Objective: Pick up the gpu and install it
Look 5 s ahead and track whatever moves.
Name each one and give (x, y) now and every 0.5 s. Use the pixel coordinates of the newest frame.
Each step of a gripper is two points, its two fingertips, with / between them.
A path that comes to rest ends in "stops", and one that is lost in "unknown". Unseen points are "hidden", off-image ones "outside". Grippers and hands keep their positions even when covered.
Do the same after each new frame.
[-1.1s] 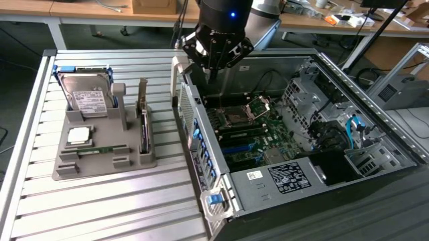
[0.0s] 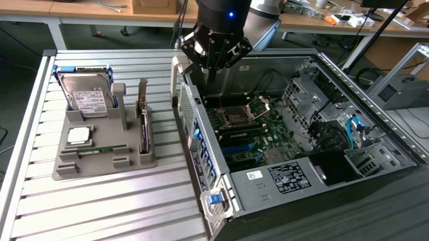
gripper: (209, 81)/(208, 81) (208, 81)/(208, 81) (207, 81)/(207, 81) (207, 81)/(206, 81) (206, 81)/(206, 81) (205, 81)/(205, 81) (203, 81)/(203, 81) (202, 81)/(202, 81) (200, 81)/(200, 81) stops

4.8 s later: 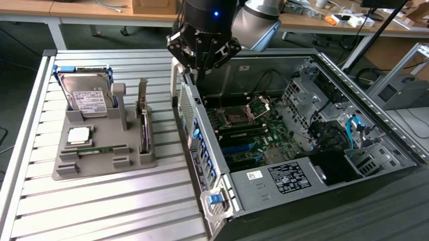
gripper: (198, 81)/(198, 81) (197, 82)/(197, 82) (196, 82)/(196, 82) (195, 82)/(195, 82) (195, 82)/(194, 82) (194, 82)/(193, 82) (193, 82)/(192, 82) (192, 82)/(191, 82) stops

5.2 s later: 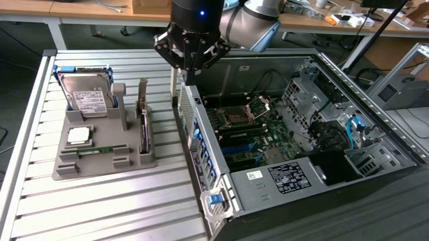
gripper: (189, 82)/(188, 82) (188, 82)/(187, 82) (187, 82)/(187, 82) (186, 82)/(186, 82) (185, 82)/(185, 82) (184, 82)/(184, 82) (183, 82)/(183, 82) (182, 82)/(182, 82) stops

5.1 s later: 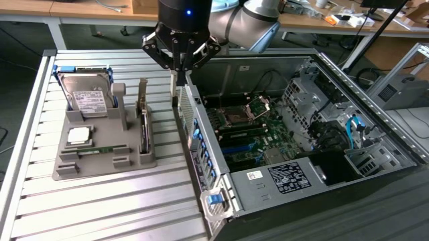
gripper: (179, 82)/(179, 82) (179, 83)/(178, 83) (178, 83)/(177, 83) (177, 83)/(176, 83) (176, 83)/(176, 83) (175, 83)/(174, 83) (173, 83)/(173, 83) (172, 83)/(171, 83) stops

